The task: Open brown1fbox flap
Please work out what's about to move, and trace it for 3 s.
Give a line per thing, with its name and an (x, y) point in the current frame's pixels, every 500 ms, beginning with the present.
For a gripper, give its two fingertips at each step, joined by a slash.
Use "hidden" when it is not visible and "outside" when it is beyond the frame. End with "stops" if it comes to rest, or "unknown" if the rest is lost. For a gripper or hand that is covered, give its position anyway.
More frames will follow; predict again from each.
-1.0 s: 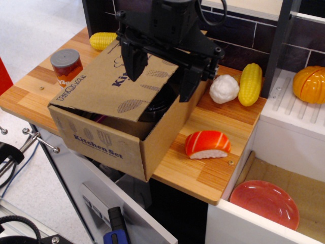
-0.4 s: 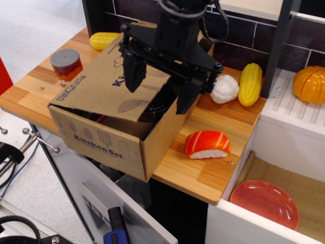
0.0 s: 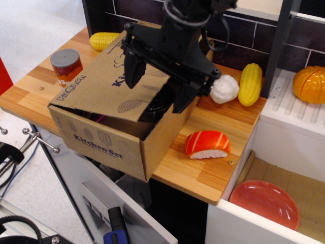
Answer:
brown cardboard box flap: (127, 73) (127, 73) (127, 73) (127, 73) (127, 72) (118, 61) (102, 44)
black robot gripper: (130, 88)/(176, 113) (128, 93)/(170, 121) (121, 97)/(161, 126) (113, 95)/(150, 124) (108, 88)/(144, 118) (102, 61)/(126, 94) (88, 22)/(94, 57)

